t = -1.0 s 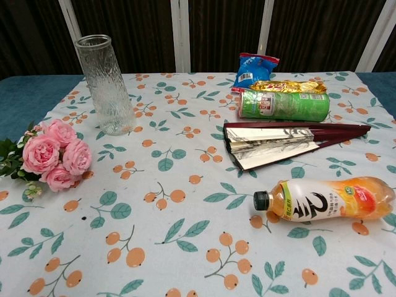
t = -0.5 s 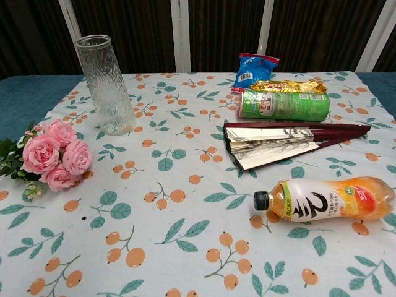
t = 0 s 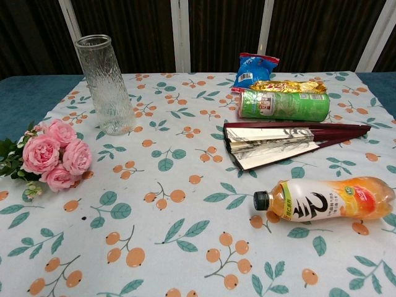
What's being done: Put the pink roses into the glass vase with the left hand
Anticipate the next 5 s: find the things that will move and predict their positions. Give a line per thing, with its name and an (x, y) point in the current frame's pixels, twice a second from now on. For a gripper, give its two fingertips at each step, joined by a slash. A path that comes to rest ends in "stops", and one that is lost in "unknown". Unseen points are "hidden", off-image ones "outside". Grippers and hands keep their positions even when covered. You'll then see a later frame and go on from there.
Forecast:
pink rose bouquet: (46, 157) (46, 157) (47, 157) (52, 151) (54, 115) (42, 52) (39, 18) (78, 12) (95, 15) (95, 19) (87, 17)
left gripper: outside (30, 100)/(1, 155) (68, 121)/(43, 178) (74, 120)/(57, 167) (71, 88)/(60, 124) (71, 42)/(62, 75) outside outside outside outside outside

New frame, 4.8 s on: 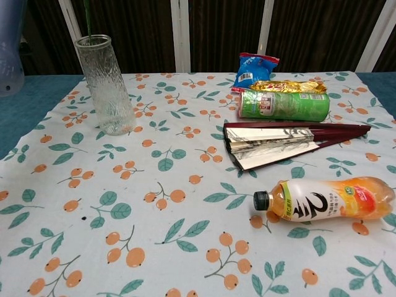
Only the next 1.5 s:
pink rose bouquet: (88, 20) (85, 14) (78, 25) (78, 26)

